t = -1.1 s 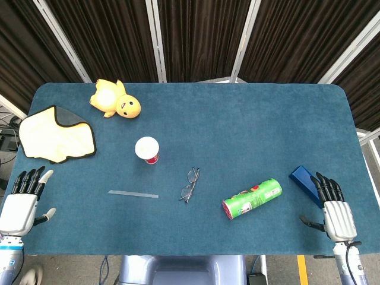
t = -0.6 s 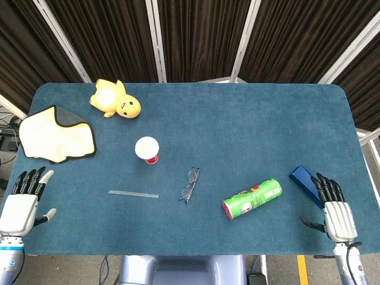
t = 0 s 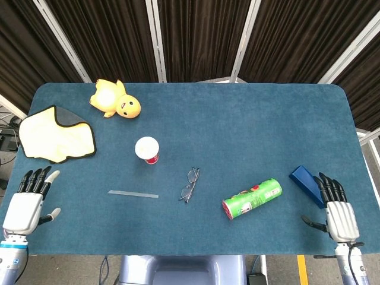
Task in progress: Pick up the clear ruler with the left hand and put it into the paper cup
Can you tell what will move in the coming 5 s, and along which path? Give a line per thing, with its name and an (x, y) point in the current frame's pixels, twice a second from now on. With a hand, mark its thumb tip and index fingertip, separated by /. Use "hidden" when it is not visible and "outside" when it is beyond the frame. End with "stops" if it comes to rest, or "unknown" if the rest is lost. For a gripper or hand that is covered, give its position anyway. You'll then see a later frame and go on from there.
clear ruler: (134, 194) (134, 194) (134, 194) (134, 194) (134, 194) (134, 194) (134, 194) (134, 193) (132, 188) (135, 178) (138, 159)
left robot hand: (59, 210)/(58, 172) (81, 203)/(82, 193) (118, 199)/(119, 192) (130, 201)/(131, 193) (135, 197)/(137, 192) (138, 197)/(139, 192) (140, 197)/(142, 192) (141, 197)/(143, 192) (140, 193)/(141, 188) (143, 183)/(143, 178) (143, 162)/(143, 157)

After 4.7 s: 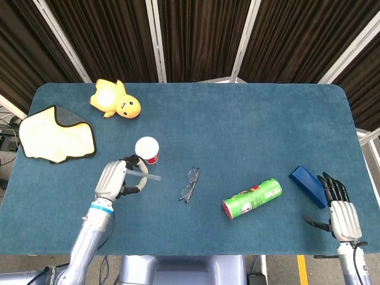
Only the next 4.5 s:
clear ruler: (138, 173) (138, 149) (140, 138) (142, 138) (145, 139) (145, 142) (145, 146) (143, 150) stops
left robot hand: (145, 178)/(146, 173) (141, 152)/(141, 146) (140, 140)/(141, 134) (142, 140)/(143, 134) (145, 141)/(146, 135) (146, 142)/(147, 137) (146, 146)/(146, 136) (144, 150)/(143, 133) (131, 161)/(130, 137) (93, 193)/(96, 163)

